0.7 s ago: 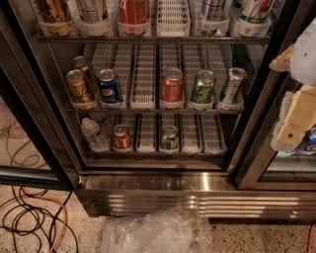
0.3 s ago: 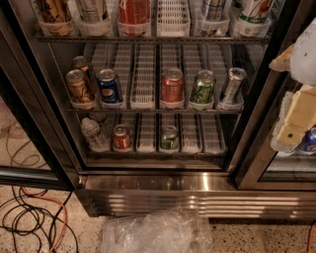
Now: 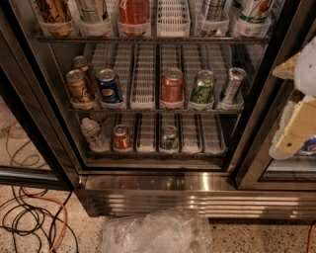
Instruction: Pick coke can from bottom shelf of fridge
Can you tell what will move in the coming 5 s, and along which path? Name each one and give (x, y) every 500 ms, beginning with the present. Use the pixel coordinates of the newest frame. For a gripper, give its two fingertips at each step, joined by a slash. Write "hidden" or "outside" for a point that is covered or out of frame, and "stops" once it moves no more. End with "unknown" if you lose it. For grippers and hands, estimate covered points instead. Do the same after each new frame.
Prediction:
robot gripper: (273, 156)/(273, 73) (233, 191)/(248, 111) (203, 212)/(224, 137) (178, 226)/(200, 155) (156, 225)/(179, 162) (143, 213)/(166, 152) (135, 200)/(161, 143) (130, 185)/(161, 133) (127, 180)/(160, 131) (119, 178)/(152, 132) (97, 175)/(131, 134)

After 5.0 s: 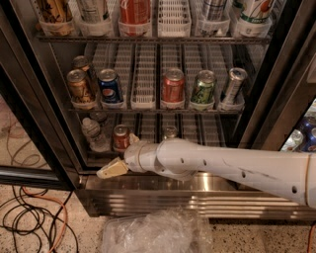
red coke can: (121, 138) (121, 137) (120, 135) (119, 134) (118, 134) (117, 135) (117, 135) (116, 134) (114, 131) (118, 124) (117, 126)
robot gripper: (97, 175)/(131, 134) (96, 170)/(130, 130) (95, 165)/(129, 126) (96, 159)/(128, 124) (99, 152)/(127, 125) (103, 145)/(125, 126) (106, 142)/(124, 126) (106, 141)/(123, 125) (104, 137)/(122, 122) (107, 127)/(126, 114) (105, 127)/(126, 114)

